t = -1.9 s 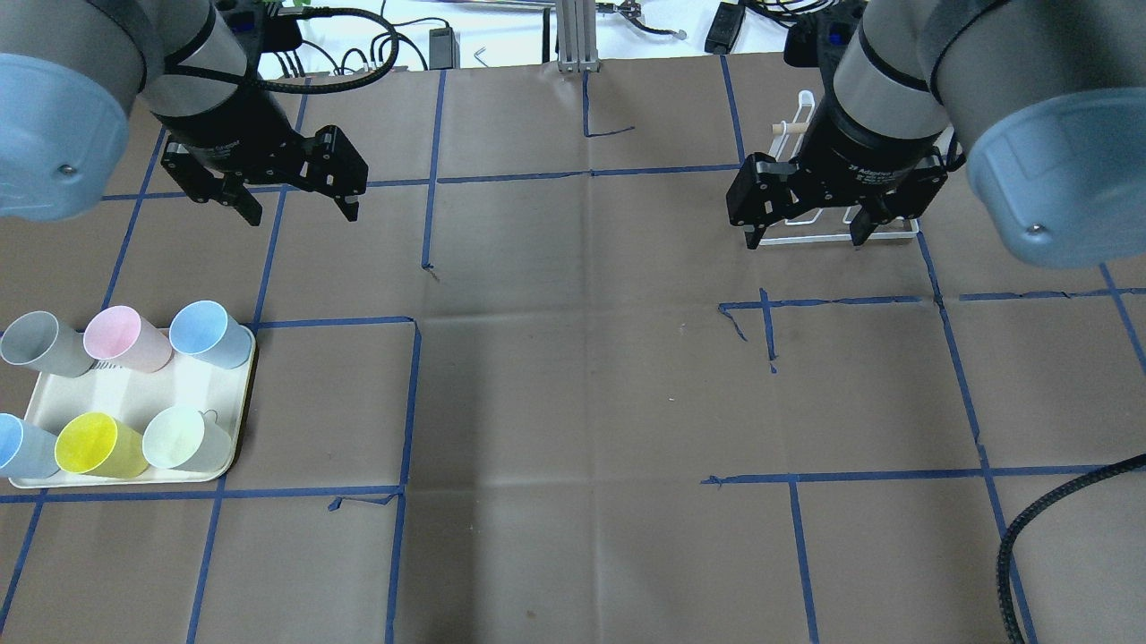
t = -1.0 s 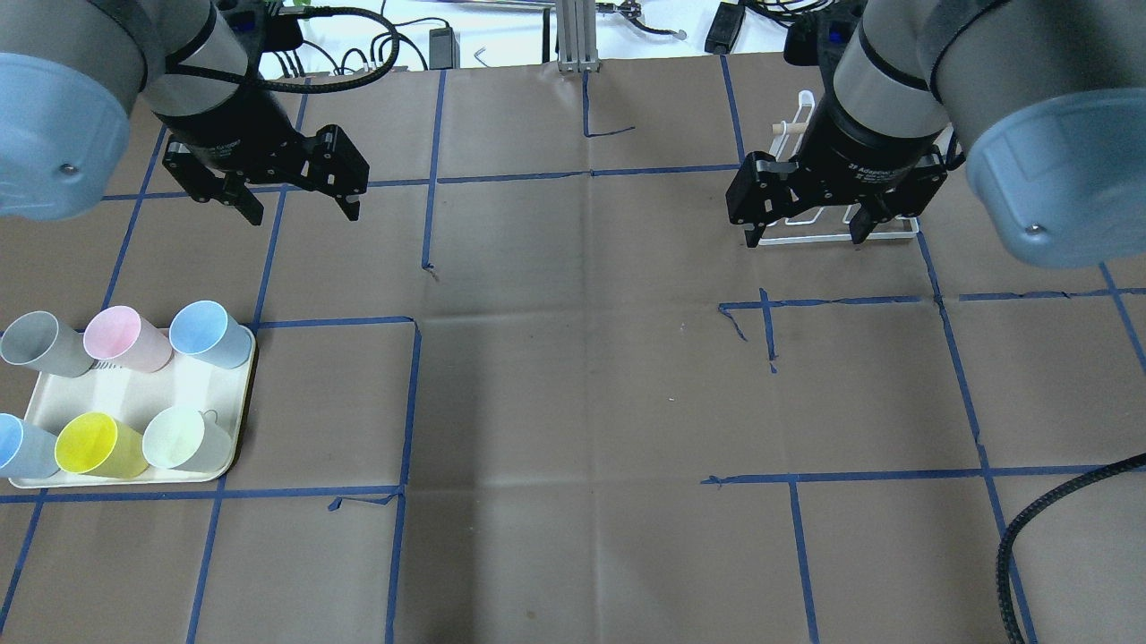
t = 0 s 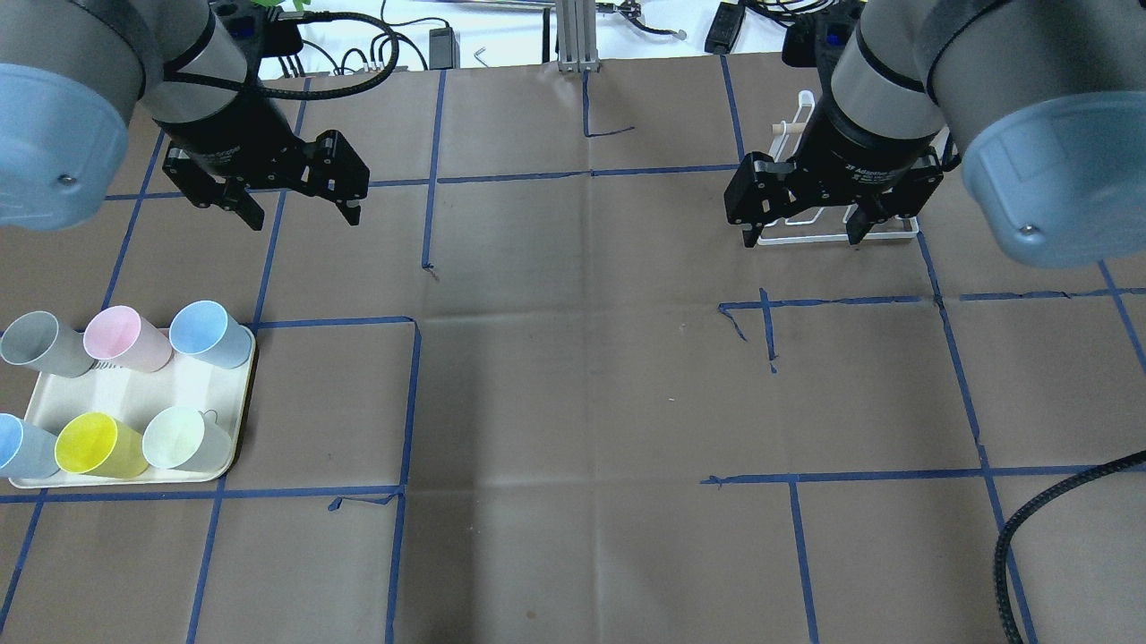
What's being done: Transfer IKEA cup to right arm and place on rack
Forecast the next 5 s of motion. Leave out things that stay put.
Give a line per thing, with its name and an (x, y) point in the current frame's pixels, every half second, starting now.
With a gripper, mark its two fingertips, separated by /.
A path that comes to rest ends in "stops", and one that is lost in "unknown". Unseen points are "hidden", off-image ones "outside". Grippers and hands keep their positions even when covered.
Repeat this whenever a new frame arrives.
light blue cup: (211, 334) (211, 334) (211, 334) (211, 334) (211, 334) (211, 334) (211, 334) (210, 335) (201, 340) (173, 293) (226, 202)
robot's left gripper: (263, 223)/(351, 218) (192, 230)/(280, 220) (111, 266)/(196, 257) (101, 286)/(180, 277) (148, 307)/(219, 300) (181, 327)/(246, 321) (191, 339)/(254, 334) (200, 342)/(247, 339) (217, 333)/(219, 333) (183, 289)/(185, 289) (170, 206)/(171, 206)
robot's right gripper: (750, 240)/(845, 237) (739, 209)/(830, 209) (729, 138)/(816, 156) (719, 130)/(798, 166) (695, 166)/(762, 216) (671, 180)/(734, 233) (684, 177)/(744, 231) (710, 163)/(767, 219) (748, 119)/(799, 180) (747, 131)/(796, 190) (747, 136)/(795, 194)

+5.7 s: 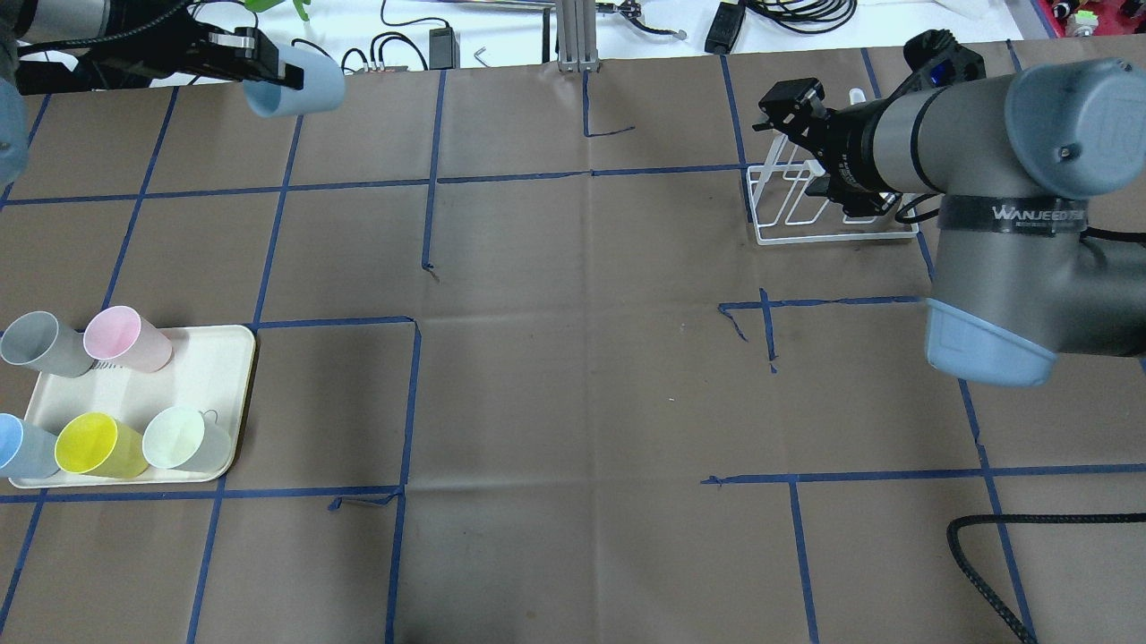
light blue cup: (295, 82) (396, 55) (484, 100) (514, 131) (537, 146) (549, 143) stops
robot's left gripper: (302, 80)/(303, 80) (402, 59)/(404, 60) (486, 121)/(487, 122) (527, 174)/(528, 175) (538, 175)/(539, 176) (554, 176)/(555, 177) stops
robot's right gripper: (760, 126)/(807, 186) (748, 129)/(787, 194) (709, 146)/(728, 221) (698, 174)/(705, 255) (695, 173)/(702, 253) (661, 155)/(675, 234) (627, 133)/(645, 212) (602, 110)/(625, 189) (574, 105)/(599, 181) (561, 97)/(587, 172) (556, 99)/(583, 173)

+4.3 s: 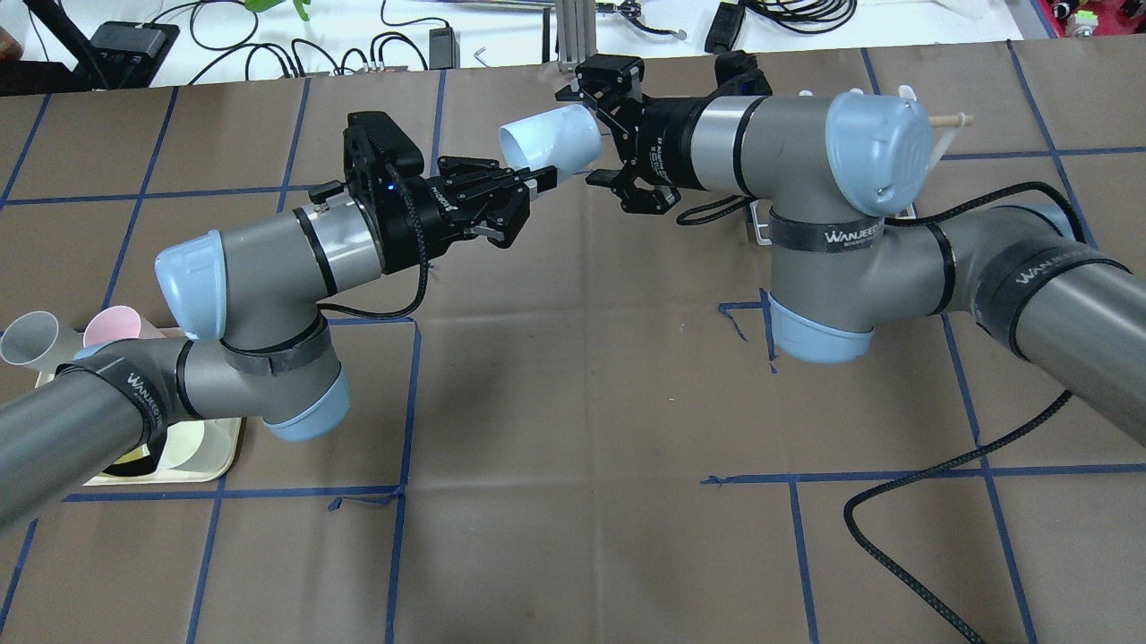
light blue cup: (552, 141) (551, 141) (550, 142) (550, 143) (550, 143) (548, 145) (548, 145) (558, 139) (581, 126) (652, 96) (737, 78)
robot's left gripper: (554, 173)/(555, 174) (554, 171)/(555, 172) (554, 171)/(555, 172) (553, 171)/(555, 172) (553, 170)/(554, 171) (548, 166)/(556, 172) (531, 156)/(554, 174) (470, 134)/(493, 150) (421, 119)/(447, 133) (356, 88)/(401, 92) (298, 98)/(359, 90)
robot's right gripper: (564, 98)/(591, 174) (557, 98)/(584, 173) (554, 96)/(580, 170) (553, 97)/(578, 168) (551, 107)/(569, 160) (550, 107)/(569, 161) (549, 107)/(568, 160) (554, 104)/(573, 158) (588, 86)/(603, 140) (647, 56)/(661, 110) (733, 30)/(760, 69)

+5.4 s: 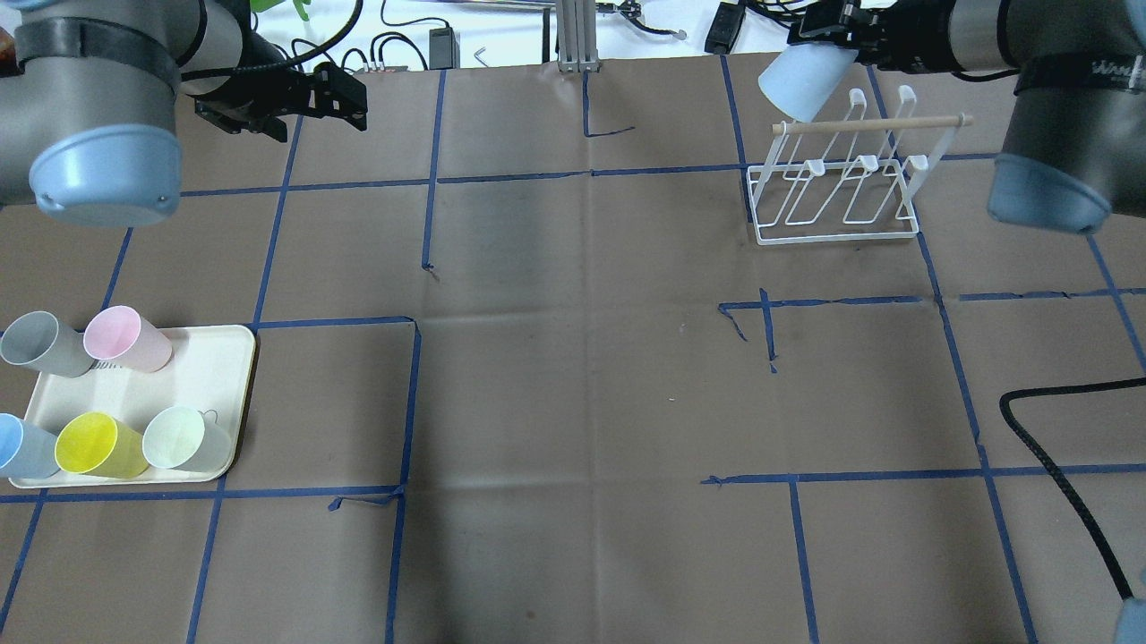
light blue cup: (806, 75) (859, 51) (836, 57) (816, 68) (811, 82) (801, 113) stops
pale greenish-white cup: (186, 440) (186, 440) (186, 440) (186, 440) (186, 440) (186, 440) (186, 440) (186, 440) (186, 440) (182, 437) (160, 418)
robot's left gripper: (287, 134)/(360, 123) (252, 178)/(337, 166) (235, 223)/(326, 211) (187, 292)/(277, 279) (121, 356)/(206, 344) (100, 384)/(179, 378) (141, 401)/(212, 396) (163, 429)/(230, 424) (176, 448)/(239, 442) (198, 445)/(218, 443) (184, 415)/(186, 415)
robot's right gripper: (793, 34)/(831, 51) (839, 15)/(885, 16) (809, 29)/(853, 27) (794, 35)/(835, 32) (791, 53)/(832, 50) (784, 61)/(843, 58) (776, 50)/(836, 46) outside outside/(812, 27) (708, 23)/(743, 99) (681, 70)/(693, 151)

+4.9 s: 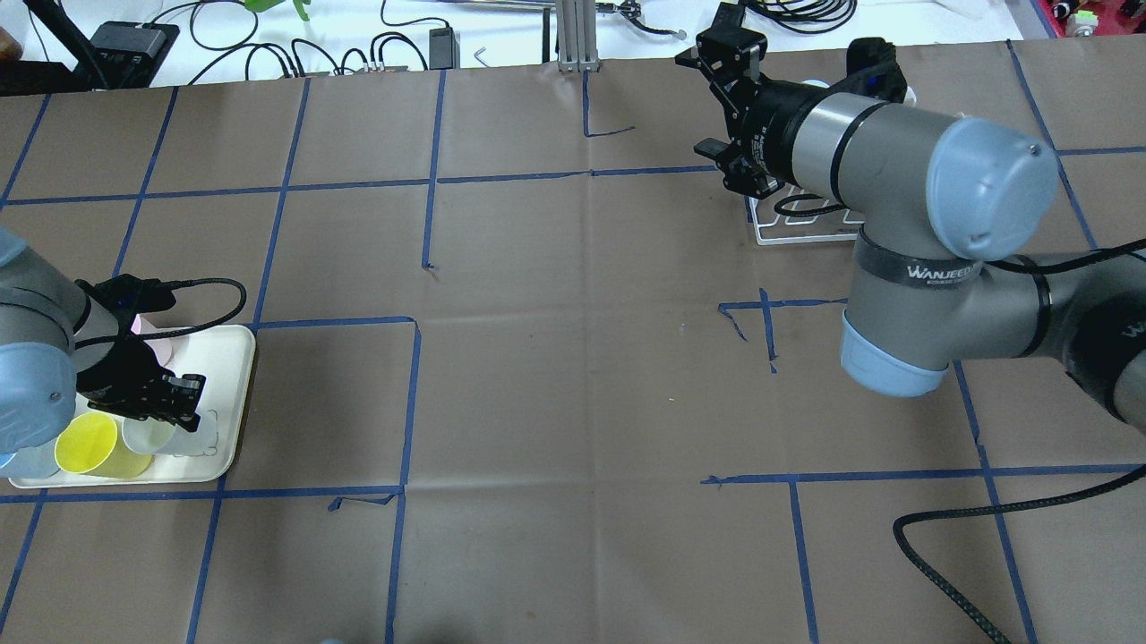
pale greenish-white cup: (172, 429) (121, 344) (116, 226) (222, 121) (350, 54) (446, 103) (502, 155) (531, 168) stops
robot's left gripper: (191, 425)/(193, 424) (133, 343)/(135, 343) (133, 222)/(135, 222) (230, 96)/(232, 96) (358, 47)/(359, 47) (451, 122)/(452, 123) (503, 182)/(504, 183) (540, 200)/(541, 201) stops
robot's right gripper: (684, 60)/(700, 141) (666, 87)/(669, 171) (662, 91)/(660, 176) (665, 91)/(668, 174) (666, 92)/(674, 173) (665, 94)/(677, 174) (657, 99)/(669, 177) (629, 107)/(642, 186) (607, 104)/(621, 182) (587, 99)/(603, 178) (567, 99)/(585, 178)

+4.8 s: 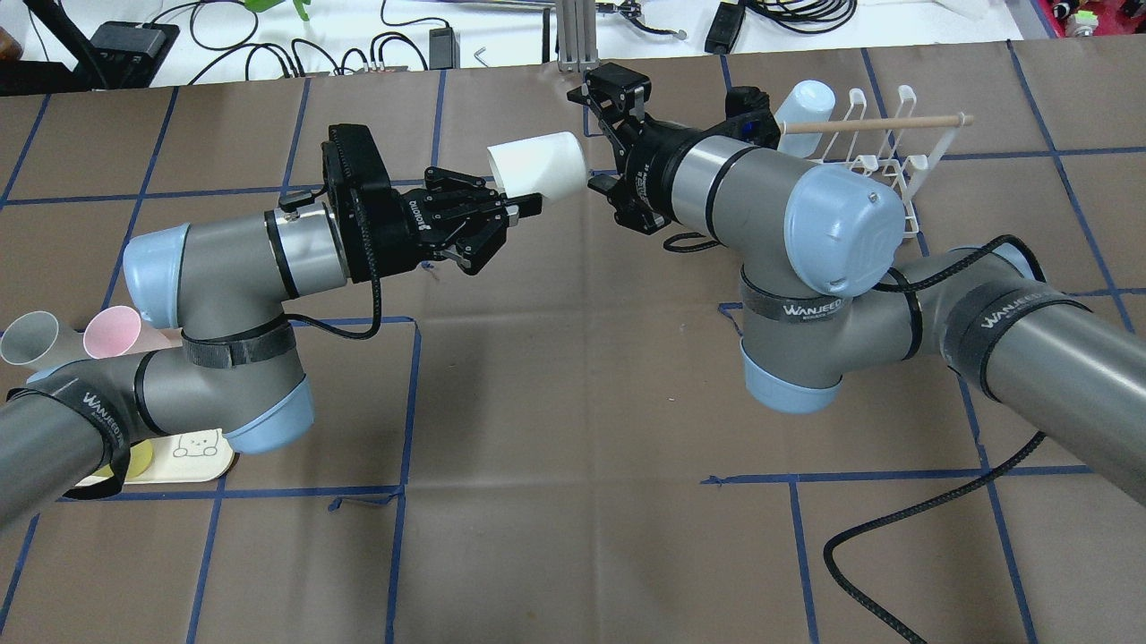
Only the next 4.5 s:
pale greenish-white cup: (537, 170) (537, 170) (537, 170) (537, 170) (537, 170) (536, 169) (535, 169) (534, 171) (534, 172) (579, 143)
robot's left gripper: (540, 199)/(541, 201) (540, 199)/(541, 201) (540, 199)/(541, 200) (540, 199)/(541, 200) (540, 199)/(541, 200) (540, 198)/(541, 199) (538, 194)/(540, 198) (522, 178)/(547, 215) (475, 157)/(510, 205) (391, 133)/(431, 170)
robot's right gripper: (577, 97)/(594, 177) (564, 100)/(582, 179) (559, 105)/(578, 183) (547, 109)/(566, 187) (541, 112)/(561, 189) (540, 120)/(556, 182) (539, 125)/(554, 177) (539, 128)/(553, 177) (540, 127)/(553, 175) (577, 103)/(589, 151)

